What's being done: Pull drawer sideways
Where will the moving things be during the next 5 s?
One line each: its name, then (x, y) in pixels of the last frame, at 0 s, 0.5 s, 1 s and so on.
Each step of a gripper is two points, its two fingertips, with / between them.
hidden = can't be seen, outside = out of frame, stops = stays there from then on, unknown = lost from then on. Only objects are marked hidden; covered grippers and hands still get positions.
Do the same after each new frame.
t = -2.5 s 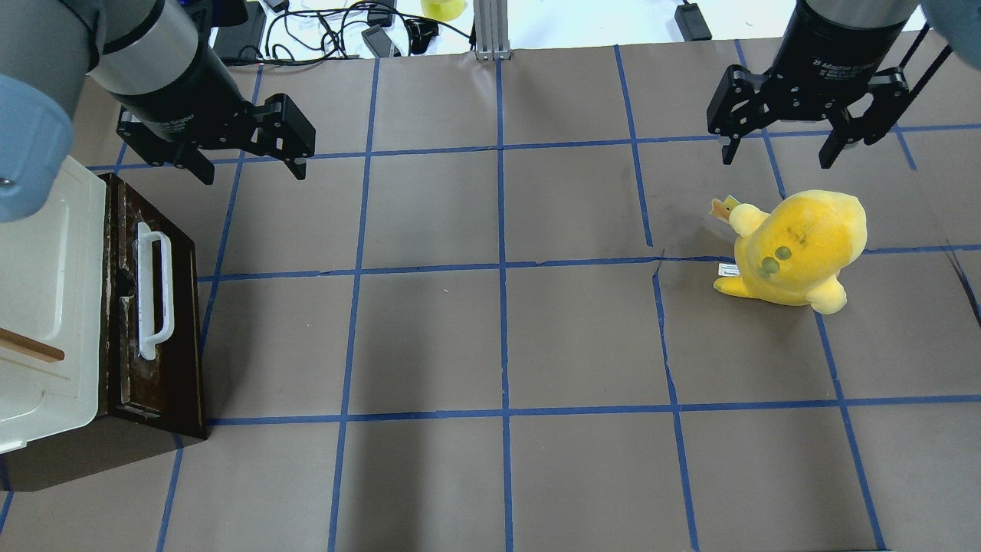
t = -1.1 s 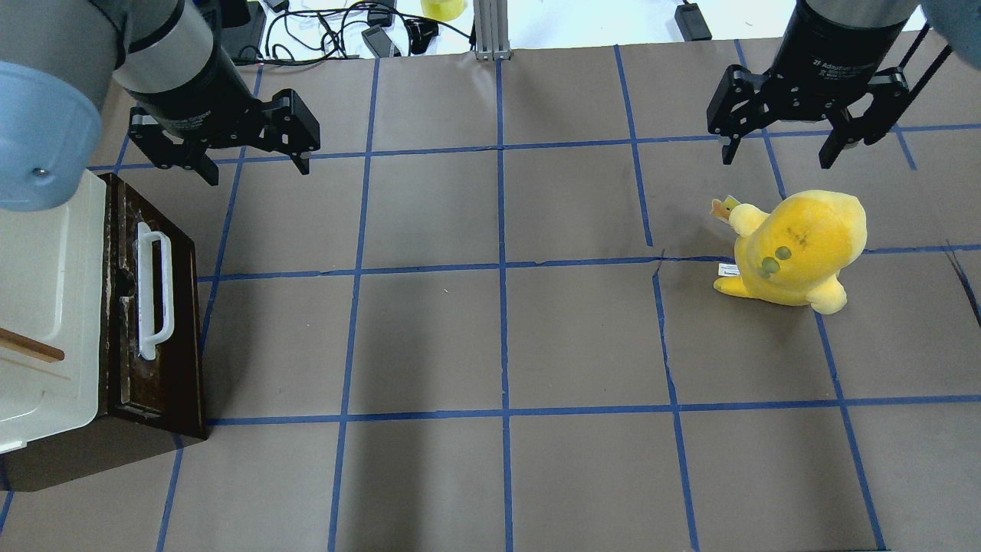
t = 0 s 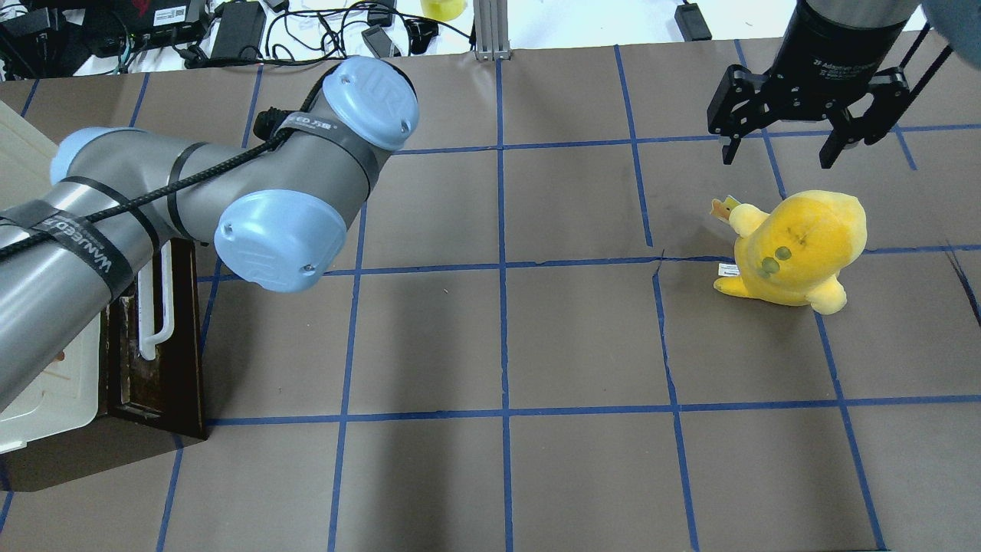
robot's left gripper: (205, 240)/(278, 256) (175, 242)/(235, 270) (158, 238)/(211, 271) (150, 236)/(200, 270) (154, 248)/(202, 280) (139, 269)/(187, 297) (137, 273)/(180, 299) (140, 278)/(167, 294) (146, 283)/(158, 290) stops

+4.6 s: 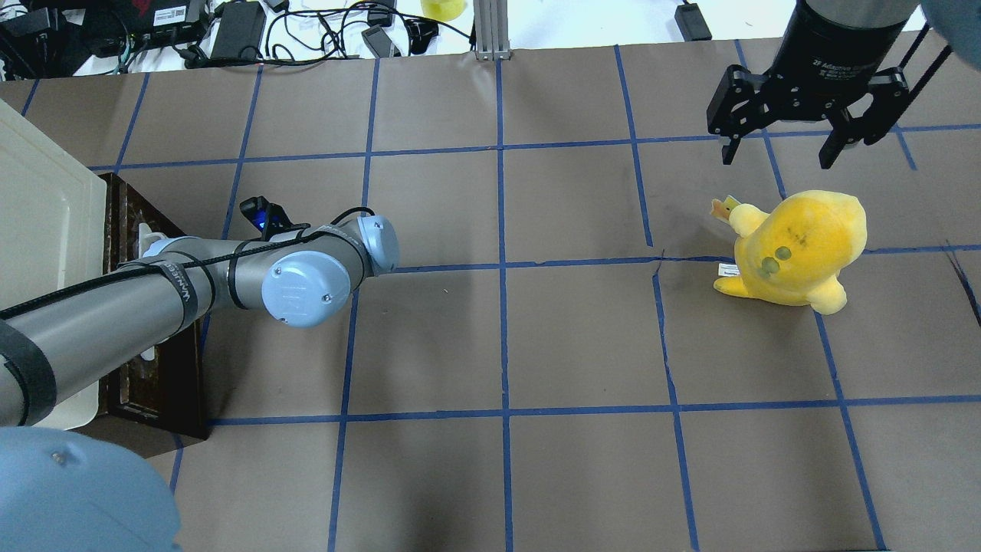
dark wooden drawer with white handle: (141, 301) (142, 301) (147, 300) (153, 299) (158, 298) (164, 298) (169, 296) stops
robot's left gripper: (149, 285)/(159, 290) (151, 282)/(160, 288) (159, 276)/(169, 282) (171, 274)/(181, 280) (191, 269)/(200, 275) (202, 266)/(211, 272) (214, 263)/(223, 269) (222, 262)/(231, 269) (207, 249)/(247, 280) (233, 250)/(290, 279) (276, 226)/(347, 249)

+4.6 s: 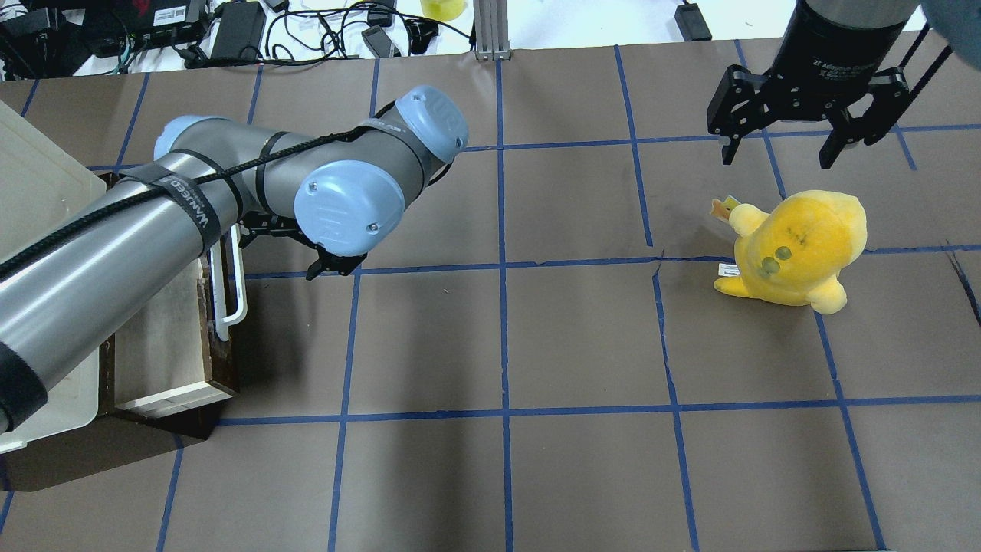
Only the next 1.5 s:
robot's left gripper: (243, 245)/(303, 274) (282, 220)/(356, 238) (241, 194)/(322, 199) (210, 191)/(293, 192)

